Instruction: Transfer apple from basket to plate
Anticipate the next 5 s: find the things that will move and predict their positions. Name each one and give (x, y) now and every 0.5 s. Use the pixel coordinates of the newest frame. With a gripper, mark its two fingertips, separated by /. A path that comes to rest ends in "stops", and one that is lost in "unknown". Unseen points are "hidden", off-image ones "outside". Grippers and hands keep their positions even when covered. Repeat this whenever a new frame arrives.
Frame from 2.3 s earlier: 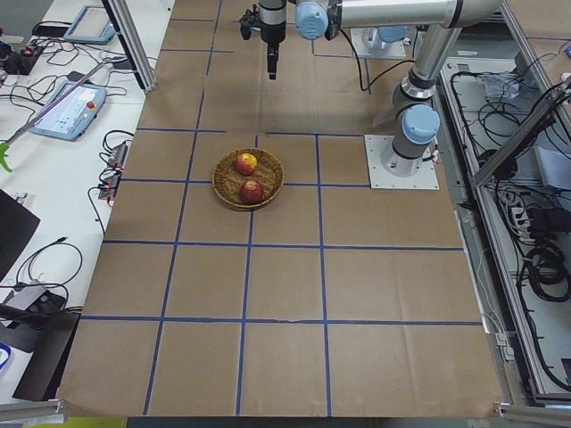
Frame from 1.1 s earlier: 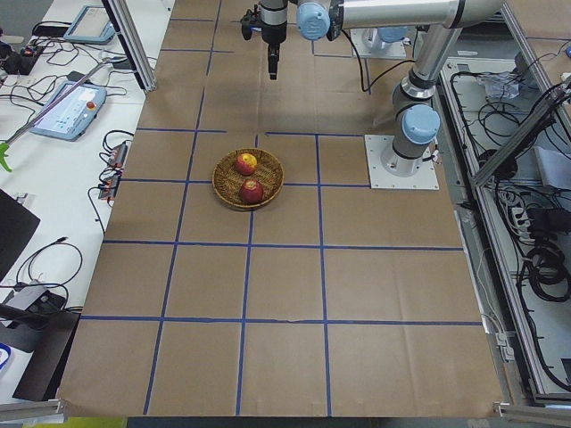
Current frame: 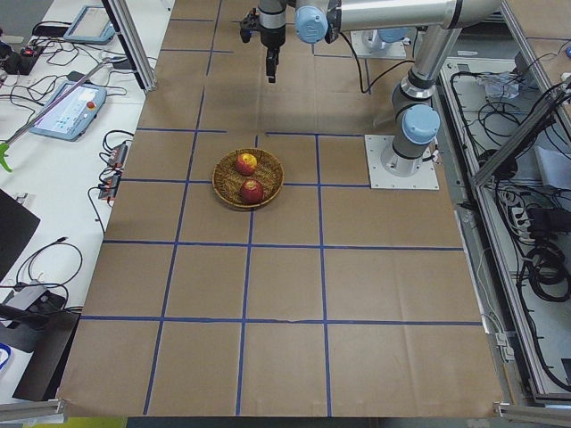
red-yellow apple: (246, 164) (246, 164) (246, 164) (246, 164) (246, 164) (246, 164) (246, 164) (247, 163) (247, 159) (242, 130) (245, 114)
robot's left gripper: (272, 83)/(276, 66) (272, 110)/(279, 92) (256, 140)/(263, 122) (244, 155)/(254, 137) (243, 161)/(254, 143) (242, 167)/(253, 148) (242, 171)/(253, 153) (242, 174)/(253, 156) (245, 170)/(251, 159) (241, 137)/(245, 127) (248, 99)/(250, 90)

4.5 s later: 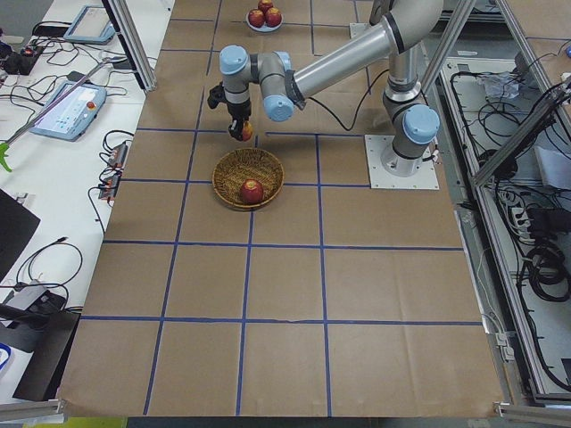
red-yellow apple: (242, 130) (246, 114) (249, 99) (253, 83) stops
robot's left gripper: (241, 137)/(245, 127) (248, 99)/(250, 90) (252, 89)/(254, 81) (253, 90)/(255, 83) (254, 90)/(257, 83) (256, 91)/(258, 84) (255, 92)/(259, 80) (253, 79)/(257, 66) (257, 73)/(261, 57) (267, 78)/(270, 61) (275, 79)/(276, 61)
robot's right gripper: outside outside outside outside outside outside outside outside outside outside (268, 5)/outside

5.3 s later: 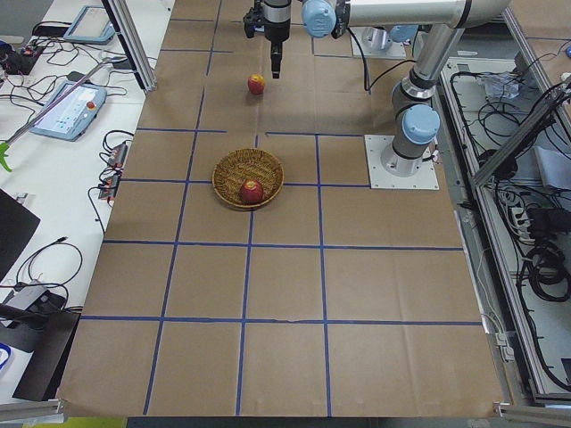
robot's right gripper: (260, 29)/(262, 15) (253, 61)/(256, 47) (253, 85)/(256, 72) (257, 92)/(259, 79) (254, 80)/(255, 73) (254, 24)/(253, 16) outside outside (268, 2)/outside stops

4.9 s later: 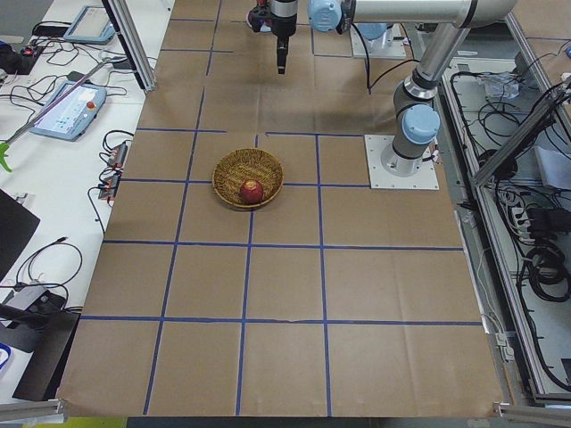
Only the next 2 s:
robot's right gripper: (267, 6)/outside (268, 4)/outside outside outside outside

